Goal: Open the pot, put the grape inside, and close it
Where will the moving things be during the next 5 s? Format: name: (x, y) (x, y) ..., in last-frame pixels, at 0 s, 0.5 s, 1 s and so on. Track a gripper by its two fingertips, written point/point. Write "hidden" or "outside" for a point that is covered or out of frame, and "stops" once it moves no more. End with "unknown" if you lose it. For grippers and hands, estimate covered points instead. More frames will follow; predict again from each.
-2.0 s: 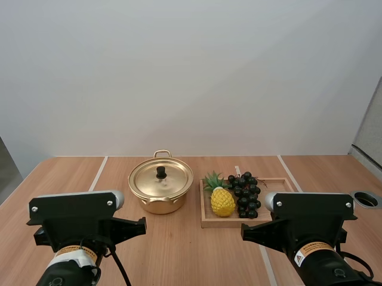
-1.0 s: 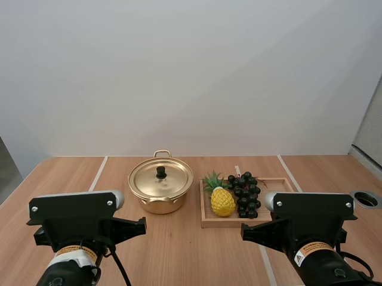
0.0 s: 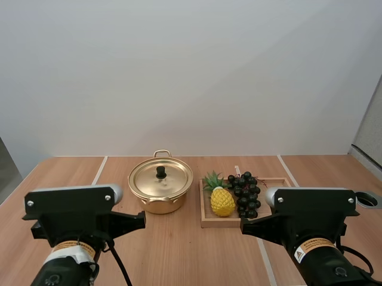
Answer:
robot's left gripper: (104, 199)/(104, 199) (35, 66)/(35, 66) outside outside outside outside/(125, 19) (122, 83)/(149, 98) (147, 123)/(165, 137) (157, 139)/(172, 156) (156, 156)/(170, 172) (157, 162)/(170, 178)
robot's right gripper: (276, 204)/(276, 204) (321, 84)/(321, 84) outside outside outside outside (269, 26)/(314, 15) (264, 42)/(307, 32) (267, 44)/(310, 33) stops

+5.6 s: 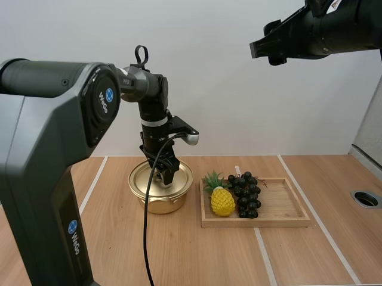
gold pot lid with black knob: (161, 178) (160, 177) (156, 142) (150, 90) hidden hidden hidden hidden hidden hidden hidden
robot's left gripper: (156, 167)/(168, 182) (159, 171)/(164, 177) (155, 154)/(161, 160) (132, 18)/(143, 27) outside outside outside outside outside outside outside
robot's right gripper: (267, 47)/(310, 35) (267, 49)/(310, 37) (266, 50)/(309, 38) (265, 54)/(307, 43) (256, 96)/(293, 87) (251, 140)/(282, 137) (237, 161)/(265, 161) (236, 180)/(262, 180) (236, 184)/(261, 184) (234, 189)/(259, 188) (235, 193)/(259, 192)

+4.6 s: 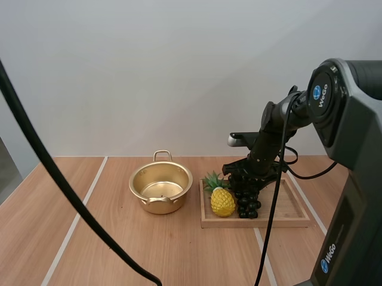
bunch of dark grapes: (245, 194) (247, 190) (250, 187) (249, 174) (235, 118) (217, 95) (193, 121) (169, 146) (156, 166) (160, 175) (162, 180)
robot's right gripper: (234, 190)/(259, 188) (235, 194)/(259, 193) (237, 196)/(257, 195) (242, 172)/(257, 171) (242, 102)/(257, 100) (178, 81)/(190, 78) (139, 122)/(149, 118) (141, 148)/(148, 145) (145, 163)/(152, 159) (152, 181)/(158, 177) (160, 181)/(165, 176)

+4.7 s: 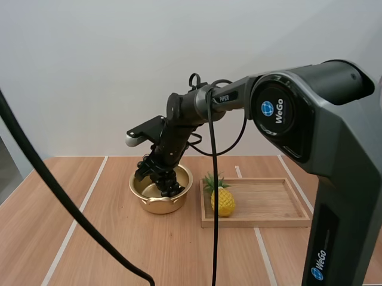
robot's left gripper: outside outside outside outside outside outside outside outside outside outside (136, 53)/(146, 63)
robot's right gripper: (154, 180)/(160, 176) (160, 187)/(166, 183) (160, 192)/(165, 188) (151, 199)/(169, 186) (144, 171)/(164, 159) (158, 120)/(183, 109) (234, 25)/(272, 19) outside outside stops

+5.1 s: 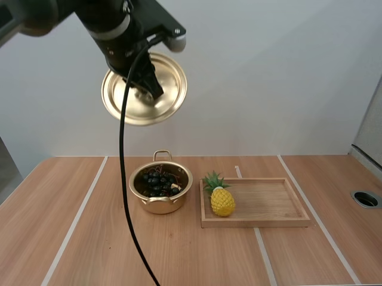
gold pot lid with black knob: (144, 89) (150, 124) (156, 155) (158, 166) (157, 169) (161, 168) (163, 170) (162, 176) stops
robot's left gripper: (139, 76)/(147, 85) (149, 124)/(153, 133) (155, 144)/(157, 153) (159, 157)/(160, 165) (157, 157)/(158, 164) (161, 160)/(162, 166) (162, 161)/(163, 168) (161, 168)/(163, 175) (161, 169)/(163, 175) (156, 148)/(165, 164) (140, 44)/(162, 64)

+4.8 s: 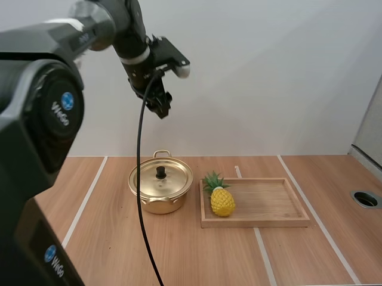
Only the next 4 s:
robot's left gripper: (151, 94)/(165, 113) outside outside outside outside (20, 28)/(20, 28) (99, 146)/(99, 146) (112, 190)/(112, 190) (110, 204)/(110, 204)
robot's right gripper: outside outside outside outside outside (345, 42)/(345, 42) (290, 152)/(290, 152) (277, 204)/(277, 204) (279, 212)/(279, 212)

